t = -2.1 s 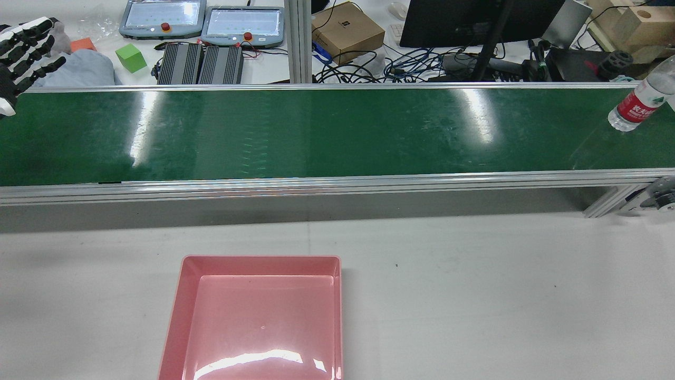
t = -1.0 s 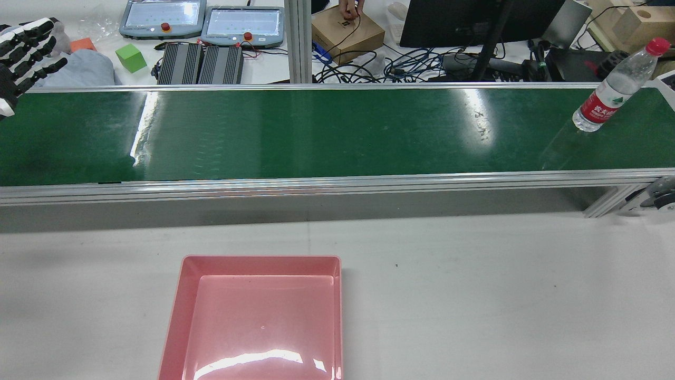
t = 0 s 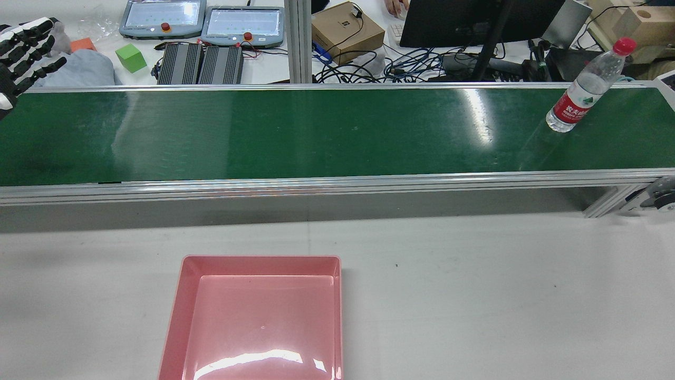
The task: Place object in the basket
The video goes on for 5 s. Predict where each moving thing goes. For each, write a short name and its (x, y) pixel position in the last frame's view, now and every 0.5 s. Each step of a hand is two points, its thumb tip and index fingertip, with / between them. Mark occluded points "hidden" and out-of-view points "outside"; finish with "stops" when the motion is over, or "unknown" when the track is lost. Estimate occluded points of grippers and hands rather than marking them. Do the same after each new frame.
clear water bottle with red cap: (586, 89) (573, 89) (559, 89) (546, 89) (530, 89) (513, 89) (498, 89) (483, 89) (470, 89) (458, 89) (440, 89)

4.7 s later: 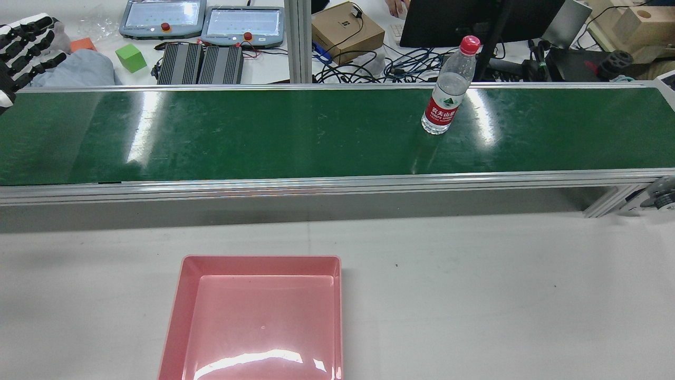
clear water bottle with red cap: (449, 89) (433, 89) (416, 89) (402, 89) (388, 89) (372, 89) (354, 89) (337, 89) (321, 89) (305, 89) (288, 89)
black and white robot hand: (12, 105)/(52, 19) (15, 106)/(54, 21) (19, 109)/(58, 25) (21, 109)/(59, 26) (20, 108)/(58, 25) (20, 107)/(58, 23) (22, 107)/(58, 22) (34, 106)/(65, 21) (54, 104)/(79, 20) (94, 102)/(115, 19) (138, 99)/(155, 18)
human hand: (407, 9)/(400, 15) (407, 9)/(400, 15) (407, 9)/(400, 15) (408, 10)/(402, 16) (408, 11)/(402, 17) (408, 10)/(401, 16) (407, 9)/(400, 15) (407, 9)/(400, 15) (407, 9)/(401, 15) (378, 10)/(370, 15) (357, 14)/(348, 18)

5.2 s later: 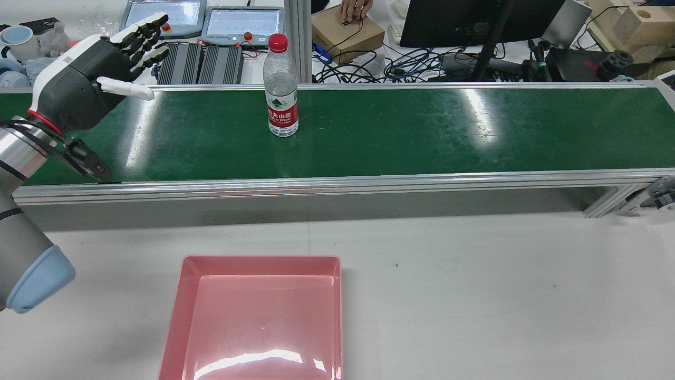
clear water bottle with red cap: (281, 89) (264, 89) (248, 89) (231, 89) (214, 89) (196, 89) (196, 85) (192, 81) (206, 138) (221, 196) (234, 250)
black and white robot hand: (153, 96)/(168, 17) (167, 105)/(179, 28) (181, 114)/(190, 39) (191, 116)/(197, 42) (202, 117)/(205, 44) (219, 110)/(223, 44) (213, 105)/(226, 91) (205, 108)/(211, 102) (224, 167)/(233, 151) (242, 225)/(255, 201) (258, 281)/(276, 247)

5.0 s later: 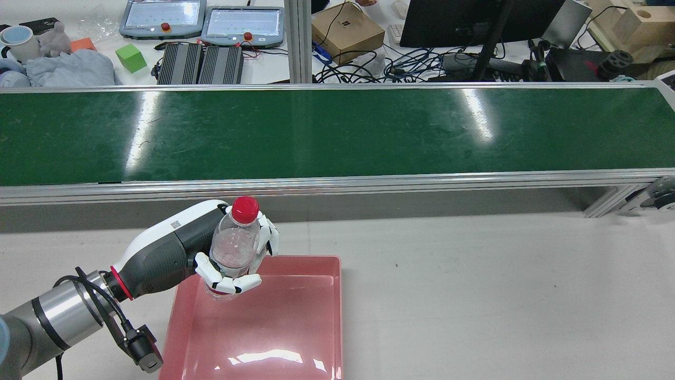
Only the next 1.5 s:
clear water bottle with red cap: (234, 249) (231, 260) (231, 271) (232, 282)
black and white robot hand: (258, 280)/(275, 247) (258, 295)/(285, 244) (239, 300)/(285, 237) (214, 302)/(283, 229)

